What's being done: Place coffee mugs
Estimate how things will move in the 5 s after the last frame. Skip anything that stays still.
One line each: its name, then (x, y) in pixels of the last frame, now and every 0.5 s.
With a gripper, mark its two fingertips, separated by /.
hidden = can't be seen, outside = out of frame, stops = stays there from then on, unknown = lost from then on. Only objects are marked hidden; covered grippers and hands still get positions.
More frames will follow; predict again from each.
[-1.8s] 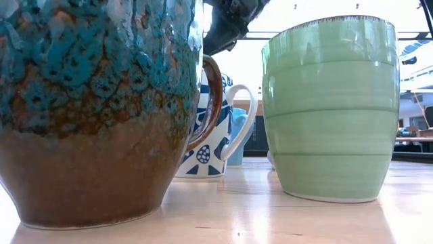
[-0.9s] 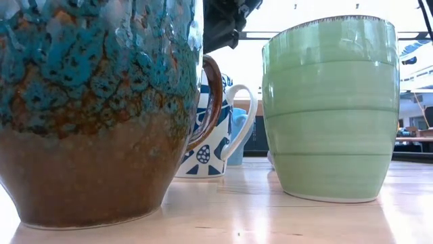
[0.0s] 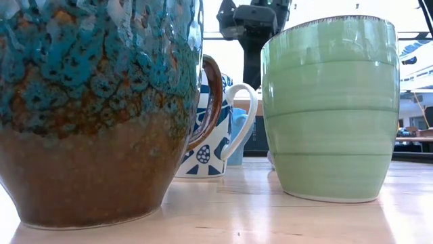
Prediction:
robot's right gripper: (246, 85)/(251, 91) (256, 95)/(261, 98) (265, 100)/(272, 102) (269, 100)/(278, 105) (266, 101)/(275, 104) (246, 103)/(258, 109) (240, 111)/(254, 118) (237, 125)/(251, 131) (241, 129)/(246, 131) (242, 129)/(243, 130) (222, 107)/(224, 108)

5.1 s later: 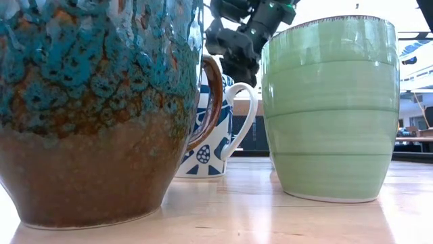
light blue mug: hidden (201, 71) (212, 77) (218, 83) (218, 85) (217, 86) (217, 87) (218, 87) (216, 88) stops
robot's right gripper: (218, 100)/(219, 102) (213, 62)/(215, 64) (225, 72)/(227, 73) (232, 79)/(233, 80) (232, 83)/(234, 84) stops

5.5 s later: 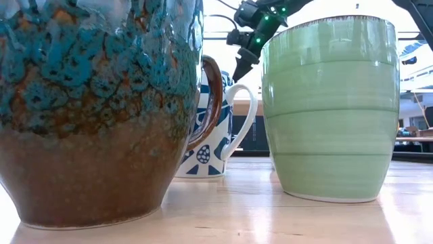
robot's right gripper: (230, 81)/(232, 80) (229, 71)/(231, 70) (207, 53)/(212, 52) (197, 40)/(203, 43) (201, 67)/(207, 67) (206, 72)/(208, 72) (210, 74)/(211, 74) (211, 72)/(211, 73) (216, 66)/(215, 67) (222, 66)/(221, 67) (224, 70)/(222, 71)

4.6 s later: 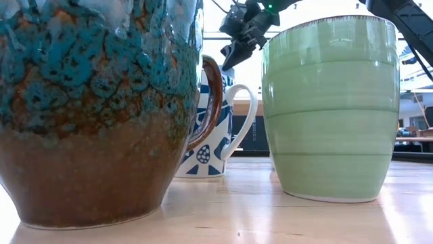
robot's left gripper: (130, 66)/(129, 64) (130, 66)/(129, 64) (130, 67)/(128, 65) (129, 70)/(128, 67) (129, 70)/(128, 68) (129, 72)/(127, 69) (126, 80)/(125, 77) (126, 80)/(125, 77) (126, 80)/(125, 77) (127, 77)/(126, 74) (129, 71)/(128, 68)
robot's right gripper: (222, 67)/(221, 67) (224, 70)/(222, 72) (228, 59)/(228, 62) (238, 79)/(240, 79) (231, 82)/(233, 82) (245, 80)/(248, 81) (244, 84)/(248, 86) (241, 89)/(245, 94) (230, 87)/(237, 90) (222, 88)/(228, 91) (215, 91)/(221, 94)

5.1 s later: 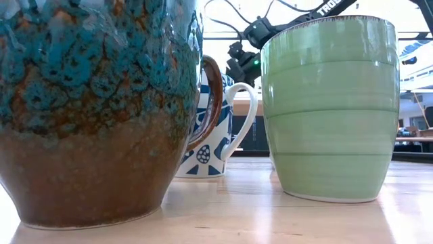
robot's right gripper: (214, 89)/(220, 92) (218, 89)/(224, 93) (217, 75)/(223, 80) (213, 82)/(219, 86) (204, 91)/(211, 95) (202, 90)/(209, 94) (202, 91)/(210, 94) (204, 93)/(211, 96) (198, 97)/(206, 99) (205, 97)/(213, 98) (219, 72)/(224, 75)

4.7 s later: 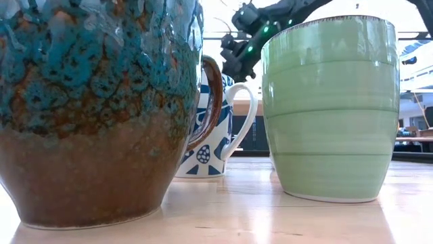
white mug with blue pattern: (201, 125) (201, 125) (201, 125) (201, 125) (201, 125) (201, 125) (201, 125) (201, 125) (203, 123) (201, 105) (211, 62)
robot's left gripper: (130, 68)/(128, 65) (130, 68)/(128, 64) (132, 53)/(129, 47) (126, 57)/(122, 50) (138, 40)/(134, 30) (161, 54)/(154, 48) (175, 65)/(163, 67) (177, 79)/(162, 83) (184, 99)/(177, 101) (187, 83)/(186, 83) (207, 43)/(207, 43)
robot's right gripper: (215, 87)/(221, 89) (219, 63)/(221, 67) (223, 61)/(223, 66) (236, 60)/(236, 60) (258, 36)/(256, 40) (263, 32)/(260, 37) (272, 35)/(268, 39) (266, 41)/(264, 44) (262, 44)/(261, 48) (263, 46)/(263, 48) (271, 45)/(276, 45)

